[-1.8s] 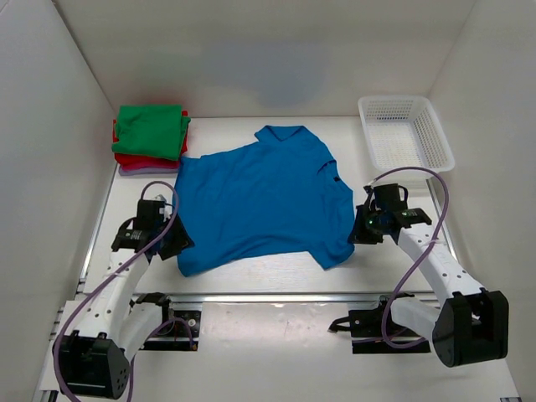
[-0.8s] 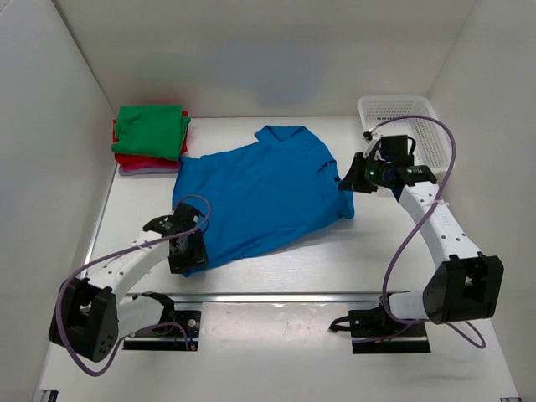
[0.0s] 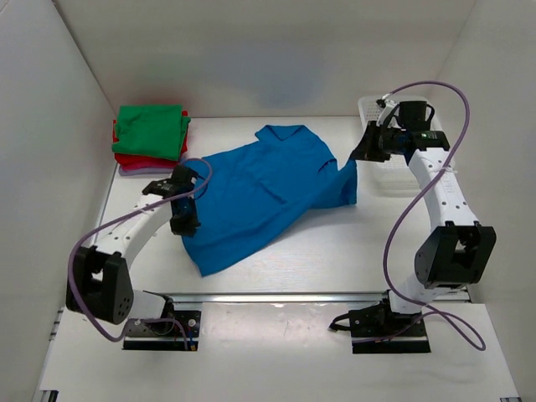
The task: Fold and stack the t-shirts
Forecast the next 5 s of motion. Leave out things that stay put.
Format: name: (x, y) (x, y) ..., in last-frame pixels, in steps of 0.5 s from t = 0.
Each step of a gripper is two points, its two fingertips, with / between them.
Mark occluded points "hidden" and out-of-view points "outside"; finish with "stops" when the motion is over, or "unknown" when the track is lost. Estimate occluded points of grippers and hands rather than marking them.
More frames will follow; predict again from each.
blue t-shirt: (260, 196) (260, 195) (261, 192) (263, 186) (264, 182) (264, 183) (264, 183) (264, 183) (264, 183) (269, 171) (275, 147)
robot's left gripper: (193, 236)/(194, 236) (197, 271)/(210, 269) (207, 263)/(207, 263) (205, 219)/(205, 219) (205, 191)/(206, 191) (199, 199)/(211, 189) (203, 194)/(213, 187) (203, 190)/(212, 185) (206, 193)/(214, 190) (209, 194)/(209, 194) (164, 101)/(164, 101)
robot's right gripper: (351, 156)/(351, 156) (343, 160)/(343, 160) (341, 168)/(341, 168) (335, 160)/(335, 160) (336, 162)/(336, 162) (335, 162)/(335, 162) (334, 163)/(334, 163) (335, 163)/(335, 163) (334, 163)/(334, 163) (336, 163)/(336, 163) (398, 93)/(398, 93)

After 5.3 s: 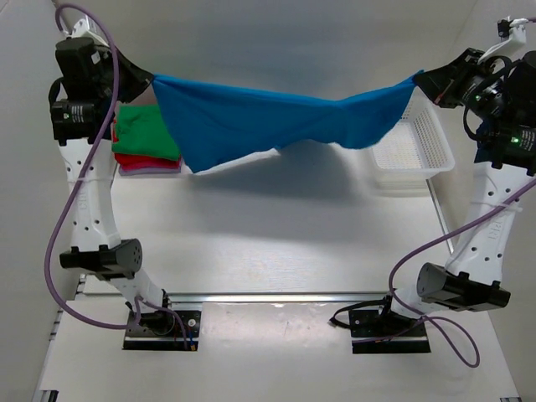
blue t-shirt: (278, 124) (278, 126) (279, 129) (280, 131) (274, 183) (270, 204) (273, 165) (281, 125) (289, 101) (280, 148) (281, 117)
robot's left gripper: (150, 75)/(150, 75) (172, 65)/(172, 65) (165, 42)/(165, 42) (194, 88)/(194, 88) (193, 216)/(193, 216) (196, 242)/(196, 242) (201, 129)/(201, 129) (159, 24)/(159, 24) outside (162, 23)/(162, 23) (158, 34)/(158, 34)
robot's right gripper: (414, 77)/(414, 77) (392, 59)/(392, 59) (411, 30)/(411, 30) (357, 95)/(357, 95) (354, 196)/(354, 196) (354, 222)/(354, 222) (358, 110)/(358, 110) (403, 33)/(403, 33) (449, 11)/(449, 11) (400, 24)/(400, 24) (401, 31)/(401, 31)

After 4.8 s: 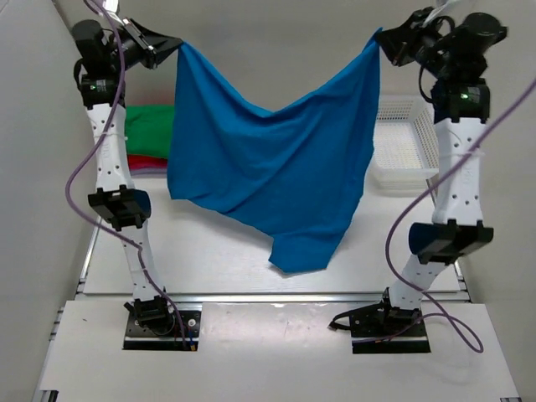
blue t-shirt: (276, 164) (286, 65) (281, 129) (278, 184) (272, 196) (273, 196) (273, 193) (273, 189) (273, 186) stops
robot's left gripper: (179, 40)/(179, 40) (144, 17)/(144, 17) (192, 105)/(192, 105) (193, 207)/(193, 207) (191, 256)/(191, 256) (188, 254)/(188, 254) (191, 242)/(191, 242) (188, 229)/(188, 229) (184, 221)/(184, 221) stops
robot's right gripper: (378, 33)/(378, 33) (415, 14)/(415, 14) (348, 133)/(348, 133) (347, 208)/(347, 208) (347, 244)/(347, 244) (353, 220)/(353, 220) (349, 195)/(349, 195) (343, 175)/(343, 175) (338, 162)/(338, 162) (330, 152)/(330, 152) (320, 138)/(320, 138)

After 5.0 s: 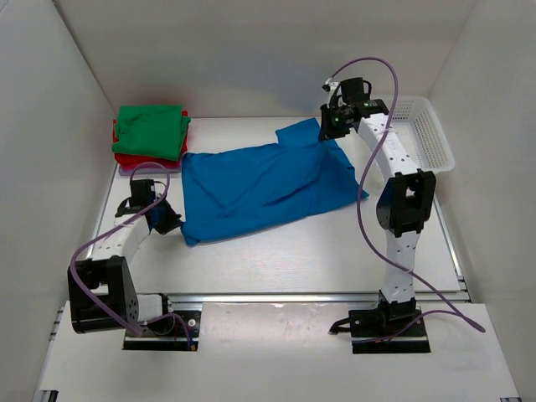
robot's left gripper: (181, 222)/(181, 222) (182, 218)/(182, 218) (179, 210)/(179, 210) (179, 206)/(179, 206) (179, 202)/(179, 202) (176, 197)/(184, 192) (176, 208)/(184, 204) (195, 231)/(203, 227) (190, 233)/(201, 228) (194, 229)/(194, 229) (182, 235)/(182, 235)
robot's right gripper: (320, 138)/(320, 138) (318, 148)/(318, 148) (325, 142)/(325, 142) (334, 140)/(334, 140) (338, 139)/(338, 139) (334, 127)/(347, 127) (358, 159)/(376, 160) (341, 196)/(356, 198) (342, 189)/(359, 193) (345, 188)/(361, 193) (354, 215)/(354, 215)

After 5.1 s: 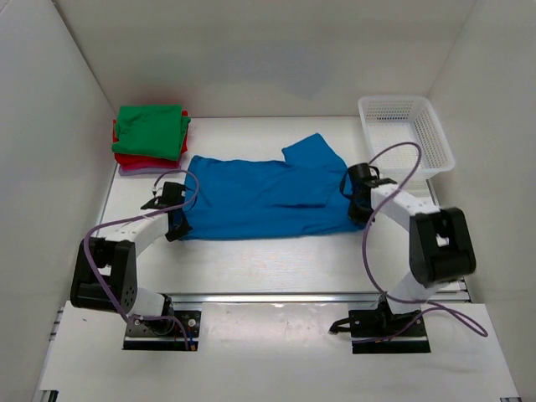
blue t-shirt: (273, 193) (279, 215) stops
robot's left gripper: (182, 236)/(182, 236) (183, 248)/(183, 248) (165, 202)/(174, 198) (193, 171)/(200, 168) (200, 169)/(208, 166) (203, 168)/(203, 168) (200, 174)/(200, 174) (198, 175)/(198, 175) (195, 176)/(195, 176) (190, 177)/(190, 177) (190, 177)/(190, 177)
robot's right gripper: (357, 221)/(357, 221) (362, 256)/(366, 257) (358, 206)/(377, 210) (331, 167)/(347, 168) (324, 154)/(340, 154) (324, 153)/(340, 153) (322, 152)/(338, 153) (330, 156)/(343, 158) (334, 152)/(334, 152) (337, 151)/(343, 152) (323, 155)/(337, 157)

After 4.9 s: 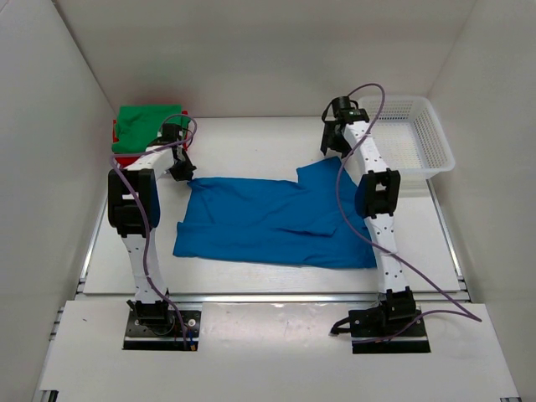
blue t-shirt: (280, 219) (280, 219) (282, 214) (282, 197) (283, 197) (284, 197) (283, 201) (283, 206) stops
robot's left gripper: (190, 177)/(190, 177) (190, 177)/(190, 177) (187, 174)/(187, 174) (181, 157)/(181, 157) (192, 164)/(192, 164) (192, 163)/(192, 163) (188, 179)/(188, 179) (186, 189)/(186, 189) (187, 197)/(187, 197) (188, 206)/(188, 206) (188, 206)/(188, 206)
robot's right gripper: (326, 153)/(340, 156) (330, 160)/(332, 160) (342, 152)/(342, 152) (341, 136)/(341, 136) (340, 137)/(340, 137) (346, 137)/(346, 137) (348, 152)/(348, 152) (354, 166)/(354, 166) (360, 179)/(360, 179) (359, 182)/(359, 182) (355, 187)/(355, 187)

